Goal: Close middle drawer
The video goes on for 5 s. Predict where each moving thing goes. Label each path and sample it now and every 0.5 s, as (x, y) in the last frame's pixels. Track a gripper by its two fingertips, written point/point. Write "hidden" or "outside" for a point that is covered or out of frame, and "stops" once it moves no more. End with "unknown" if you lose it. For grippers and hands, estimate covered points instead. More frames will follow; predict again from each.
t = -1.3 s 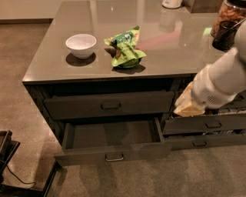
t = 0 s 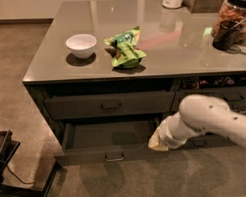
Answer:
robot gripper: (150, 147)/(150, 144) (145, 156)/(145, 153) (140, 166)/(140, 163) (140, 166)/(140, 163) (138, 164)/(138, 162) (137, 164)/(137, 161) (137, 164)/(138, 161) (136, 162)/(137, 159) (136, 160)/(136, 158) (136, 158)/(137, 155) (137, 155)/(138, 152)

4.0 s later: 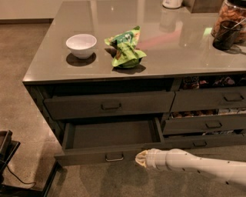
dark grey drawer with metal handle: (113, 142) (112, 140) (112, 138) (112, 137) (112, 137) (112, 136) (112, 134) (112, 131) stops
robot gripper: (136, 160)/(136, 158) (136, 158)/(137, 155) (137, 155)/(138, 152) (137, 152)/(138, 150) (137, 150)/(138, 147) (137, 147)/(138, 145) (136, 145)/(138, 142) (136, 140)/(137, 138) (136, 137)/(137, 135) stops

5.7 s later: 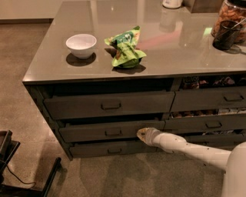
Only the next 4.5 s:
robot gripper: (137, 135)/(138, 132) (138, 138)/(139, 135) (141, 142)/(141, 139) (142, 143)/(143, 141) (143, 144)/(143, 141) (143, 157)/(148, 129) (144, 161)/(151, 124) (150, 160)/(156, 123) (164, 156)/(170, 118) (172, 154)/(179, 114)

